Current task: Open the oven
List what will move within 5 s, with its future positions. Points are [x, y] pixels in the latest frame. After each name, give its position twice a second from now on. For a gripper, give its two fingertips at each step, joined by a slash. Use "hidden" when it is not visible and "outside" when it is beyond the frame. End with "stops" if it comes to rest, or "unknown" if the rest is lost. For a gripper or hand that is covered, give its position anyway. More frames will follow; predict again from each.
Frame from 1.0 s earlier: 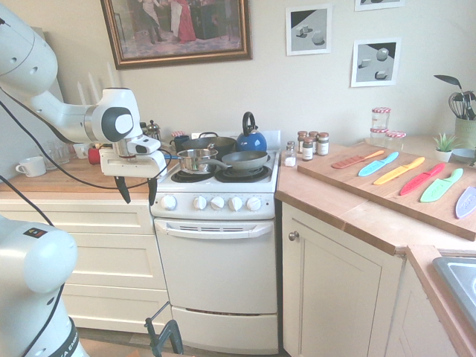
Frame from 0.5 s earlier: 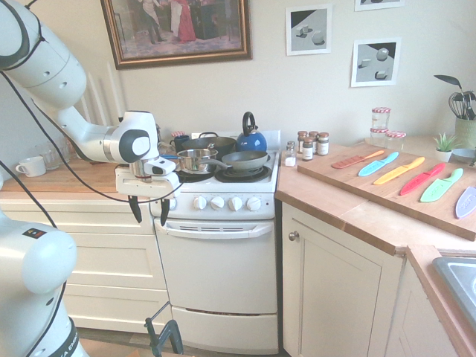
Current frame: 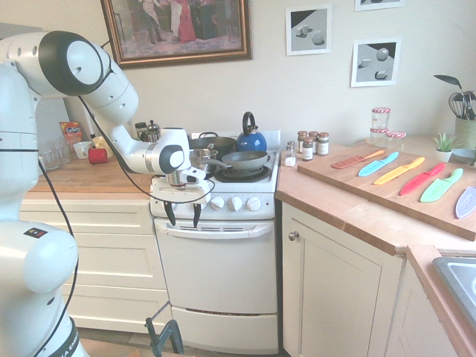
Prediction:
robot gripper: [174, 225]/[195, 228] [181, 228]/[201, 230] [182, 230]/[202, 230] [182, 230]/[202, 230] [182, 230]/[202, 230] [178, 225]/[199, 226] [164, 211]/[183, 213] [186, 224]/[204, 228] [186, 230]/[207, 231] [175, 232]/[195, 234] [167, 222]/[188, 223]

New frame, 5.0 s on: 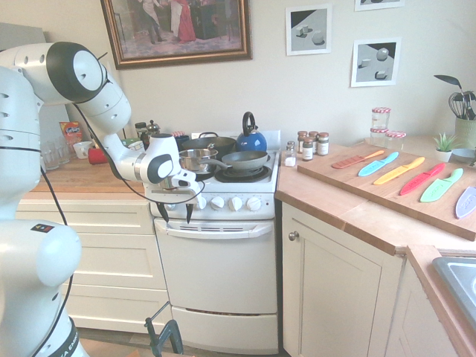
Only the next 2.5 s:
white oven door: [219, 266] [219, 266] [219, 266] [217, 269] [212, 278] [212, 277]
robot gripper: [167, 222]/[188, 223] [178, 229]/[199, 231] [184, 230]/[205, 232] [187, 239]/[209, 241] [184, 272]/[208, 273] [186, 283]/[210, 284]

